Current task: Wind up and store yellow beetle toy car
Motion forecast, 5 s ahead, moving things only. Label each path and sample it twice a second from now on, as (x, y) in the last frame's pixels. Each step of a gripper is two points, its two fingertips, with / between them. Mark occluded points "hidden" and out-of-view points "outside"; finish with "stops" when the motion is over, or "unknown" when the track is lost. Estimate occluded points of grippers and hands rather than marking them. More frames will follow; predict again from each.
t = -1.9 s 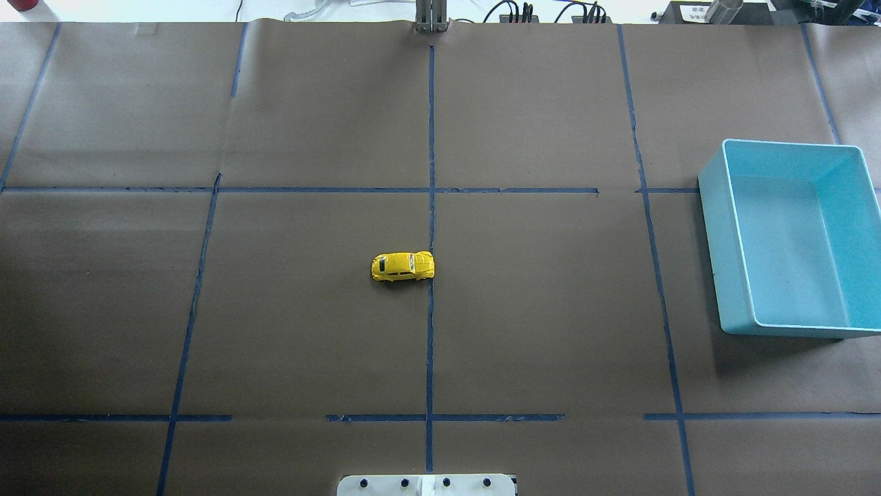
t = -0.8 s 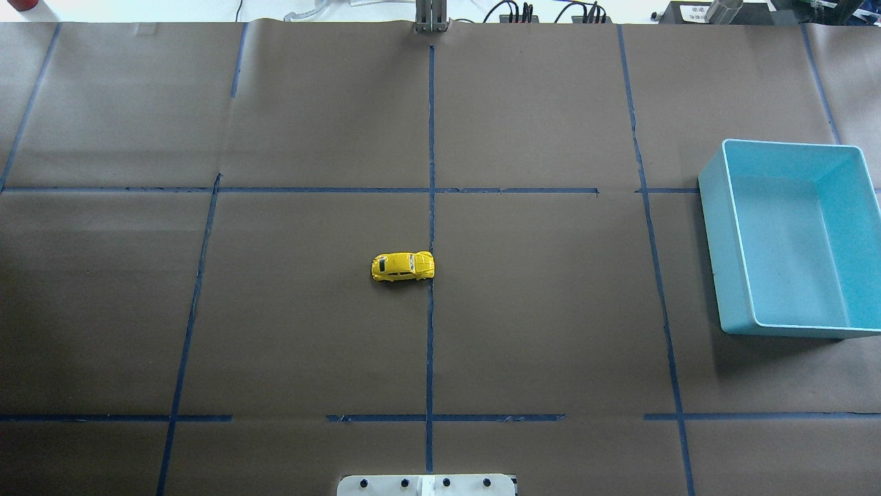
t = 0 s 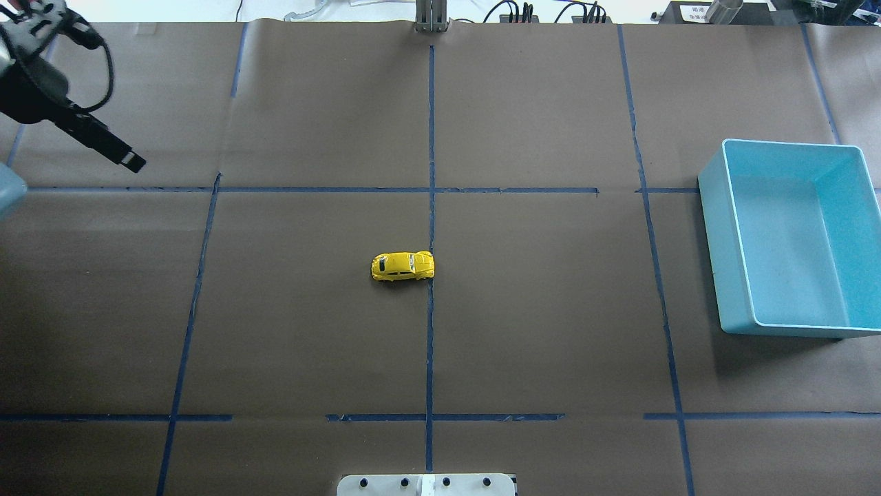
robot's left gripper: (112, 139)/(147, 167) (264, 181)/(290, 221) (407, 207)/(432, 256) (437, 219)/(453, 274) (416, 209)/(410, 264) (426, 223)/(422, 273) (427, 243)/(424, 291) (420, 246)/(417, 293) (419, 245)/(416, 290) (419, 254)/(417, 281) (438, 244)/(437, 270)

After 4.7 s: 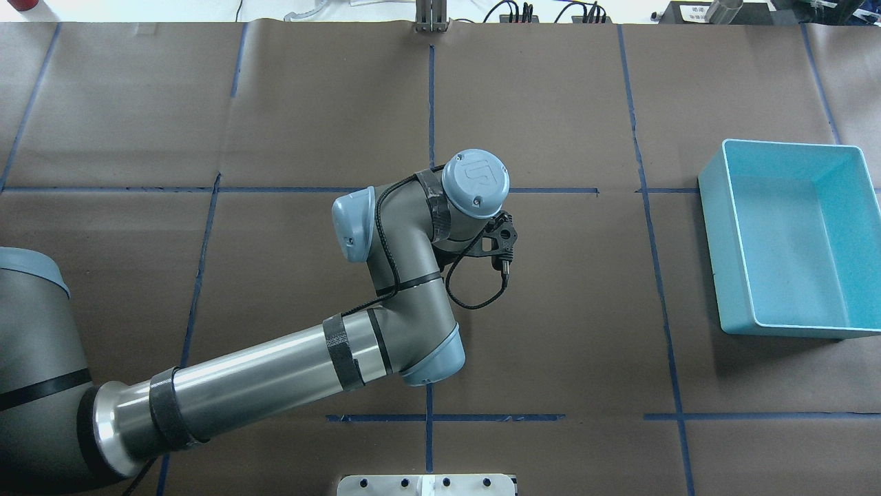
yellow beetle toy car: hidden (458, 254) (459, 252) (459, 249) (458, 247) (452, 250) (445, 252) (437, 253) (429, 254) (420, 255) (409, 256)
robot's left gripper: (424, 253)/(422, 279) (459, 239)/(458, 265) (485, 241)/(484, 268) (476, 238)/(476, 265) (470, 233)/(468, 260) (465, 237)/(462, 264) (461, 239)/(458, 265) (454, 239)/(451, 266) (447, 243)/(444, 269) (439, 244)/(436, 269) (429, 244)/(426, 270)

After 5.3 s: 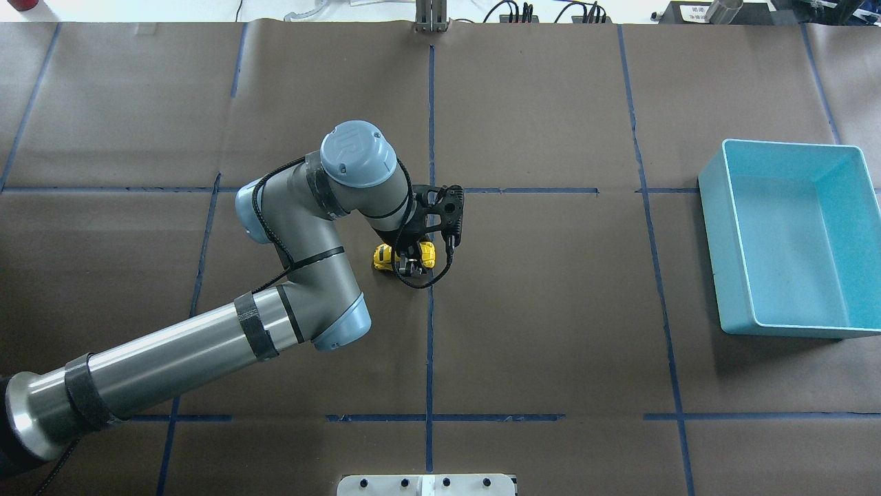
yellow beetle toy car: (403, 256) (392, 257) (382, 257) (371, 258) (356, 259) (349, 260) (351, 264) (448, 272) (614, 284) (680, 288) (680, 288)
robot's left gripper: (423, 244)/(419, 270) (411, 246)/(408, 271) (403, 248)/(400, 273) (389, 248)/(385, 273) (375, 249)/(370, 275) (368, 252)/(363, 277) (367, 251)/(362, 277) (367, 238)/(358, 283) (362, 230)/(354, 276) (342, 214)/(336, 260) (310, 196)/(310, 240)

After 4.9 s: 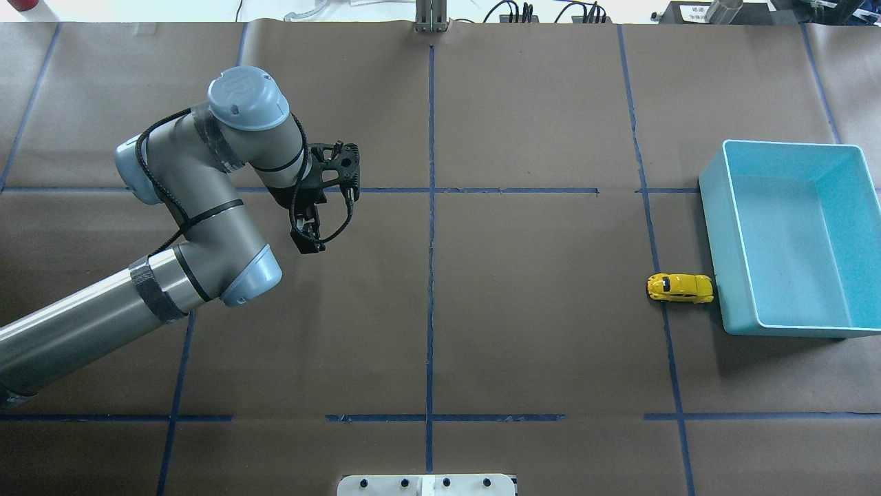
robot's left gripper: (319, 204)/(317, 248) (255, 146)/(263, 188) (183, 115)/(204, 154) (63, 95)/(100, 125) outside outside outside stops
robot's right gripper: outside outside outside outside (804, 194)/(846, 163) (763, 203)/(780, 156) (719, 239)/(723, 189) (698, 264)/(697, 213) (691, 288)/(688, 238) (679, 302)/(675, 253) (673, 312)/(668, 263)

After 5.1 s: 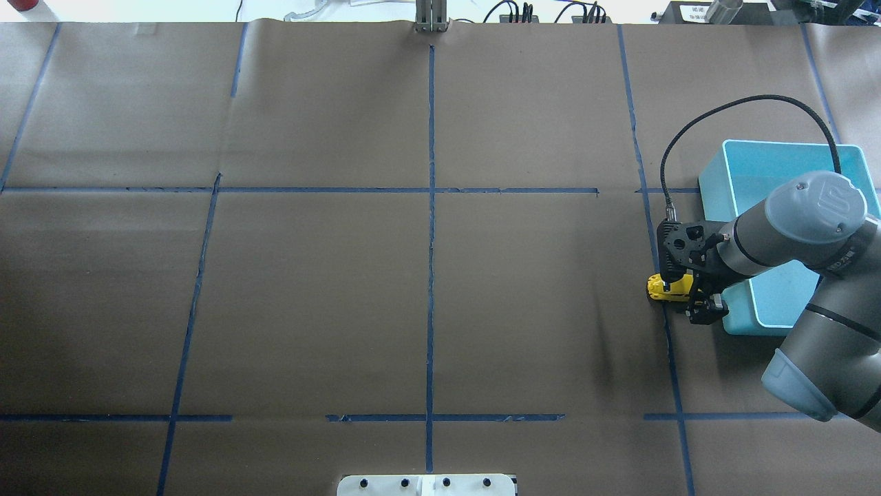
yellow beetle toy car: (680, 288) (680, 288) (680, 288) (677, 285) (671, 279) (703, 271) (761, 262) (818, 252) (811, 253) (797, 256) (789, 260)
robot's right gripper: (673, 313)/(667, 264) (675, 317)/(670, 268) (676, 317)/(671, 270) (671, 305)/(668, 282) (663, 296)/(660, 272) (691, 262)/(690, 235) (783, 256)/(780, 228) (825, 268)/(819, 241) (798, 273)/(794, 249) (787, 272)/(784, 249) (777, 279)/(773, 256)

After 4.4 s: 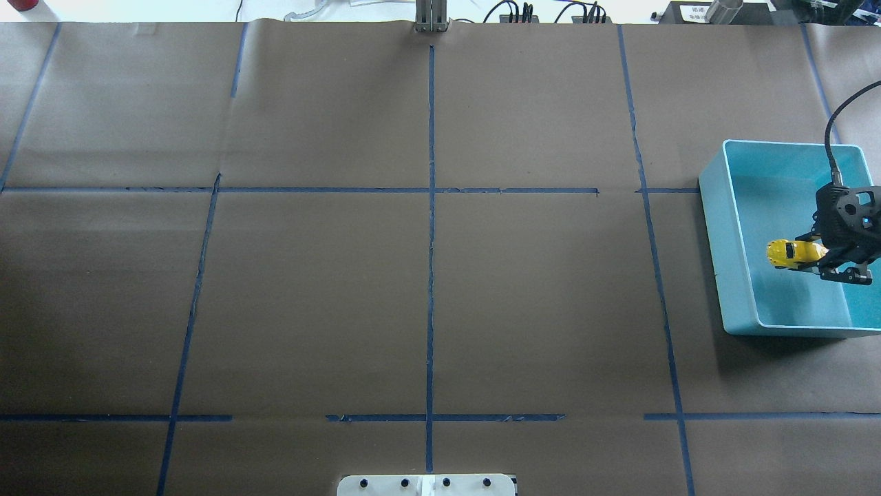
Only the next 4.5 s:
yellow beetle toy car: (798, 255) (790, 259) (782, 263) stops
robot's right gripper: (790, 273)/(787, 249) (778, 278)/(774, 255) (775, 281)/(771, 256) (780, 288)/(772, 242) (797, 276)/(792, 228) outside outside outside outside outside

